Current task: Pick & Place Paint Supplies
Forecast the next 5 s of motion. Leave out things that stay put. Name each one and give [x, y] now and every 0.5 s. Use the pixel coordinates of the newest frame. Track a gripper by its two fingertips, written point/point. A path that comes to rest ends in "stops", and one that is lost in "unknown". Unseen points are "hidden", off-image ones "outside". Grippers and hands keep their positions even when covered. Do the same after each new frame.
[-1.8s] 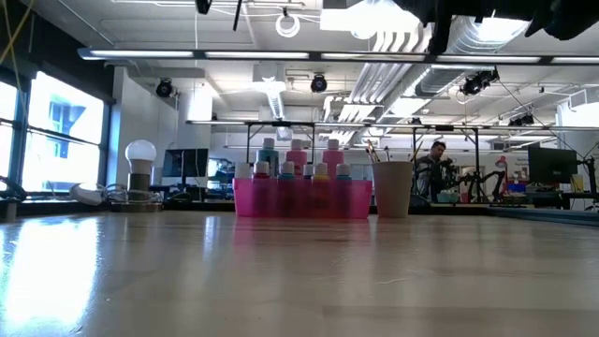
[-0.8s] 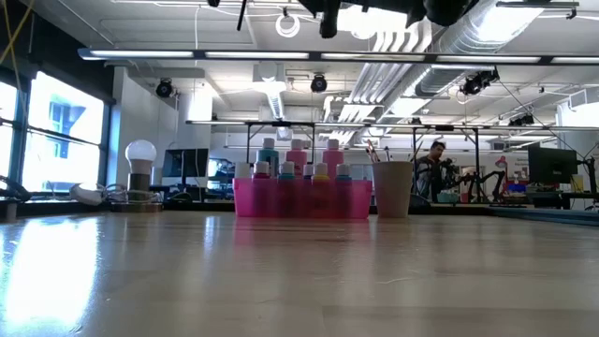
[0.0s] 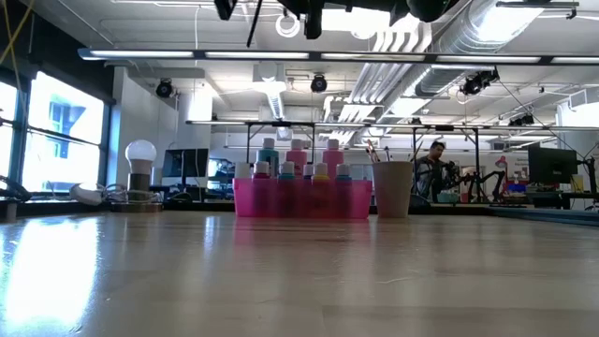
thin dark paintbrush: [258, 7] [262, 6] [262, 5] [262, 4] [261, 4] [301, 5] [400, 7] [432, 57] [416, 97] [407, 116] [398, 137]
robot's left gripper: outside outside outside outside outside outside [198, 5]/outside [195, 26]/[197, 14] [195, 27]/[197, 14] [195, 27]/[197, 14] [194, 32]/[196, 19]
robot's right gripper: outside outside outside outside outside outside outside [424, 47]/[425, 48] [415, 86]/[415, 87] [402, 102]/[403, 102] [395, 118]/[396, 118]

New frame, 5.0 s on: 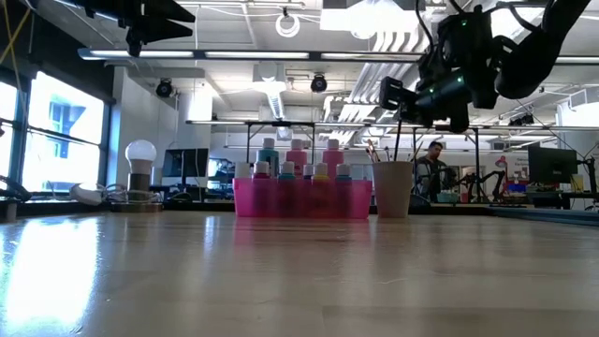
thin dark paintbrush: [398, 137] [391, 159] [385, 177] stops
robot's left gripper: [194, 32]/[196, 19] [194, 32]/[196, 20] [192, 39]/[195, 27] [192, 39]/[195, 27] [191, 41]/[194, 30] [197, 33]/[197, 19] [196, 57]/[196, 55] [153, 40]/[153, 40] outside [111, 8]/[111, 8] [108, 17]/[108, 17]
robot's right gripper: [395, 118]/[396, 118] [391, 119]/[400, 121] [386, 125]/[404, 126] [385, 86]/[402, 93] [380, 18]/[389, 34] [373, 19]/[373, 22] [371, 20]/[371, 20] [396, 10]/[396, 10] outside outside [486, 5]/[485, 5]

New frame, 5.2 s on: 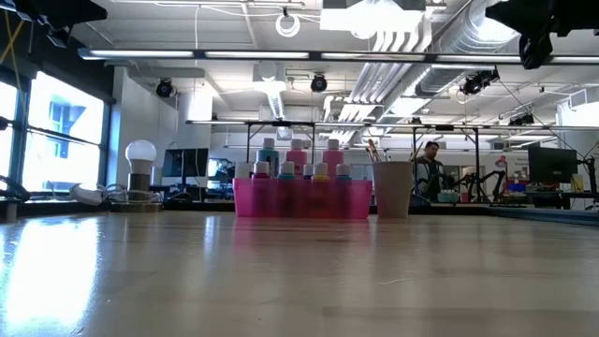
robot's left gripper: [108, 17]/[108, 17] [128, 46]/[128, 46] [149, 81]/[149, 81] [155, 106]/[155, 106] [158, 112]/[158, 112] stops
robot's right gripper: [487, 10]/[487, 11] [463, 52]/[463, 52] [463, 77]/[463, 77] [462, 89]/[462, 89] stops

